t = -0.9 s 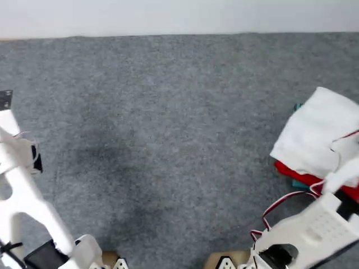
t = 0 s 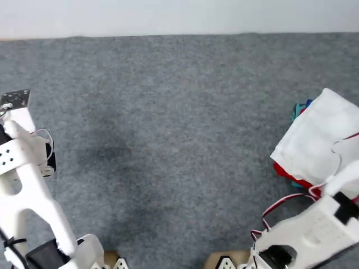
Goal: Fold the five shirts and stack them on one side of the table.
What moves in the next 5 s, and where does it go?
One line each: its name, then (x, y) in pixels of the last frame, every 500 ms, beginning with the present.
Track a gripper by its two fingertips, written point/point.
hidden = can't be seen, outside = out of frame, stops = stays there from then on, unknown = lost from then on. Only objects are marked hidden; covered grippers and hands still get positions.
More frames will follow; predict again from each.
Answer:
left gripper: (41, 157)/(52, 157) (59, 145)/(69, 144) (76, 137)/(85, 136) (91, 140)/(99, 140) (102, 153)/(110, 153) (108, 166)/(114, 166) (109, 175)/(114, 175) (109, 182)/(114, 182) stops
right gripper: outside outside outside (282, 155)/(293, 158) (258, 172)/(269, 174) (246, 182)/(254, 183) (244, 190)/(251, 190) (244, 196)/(251, 195) stops

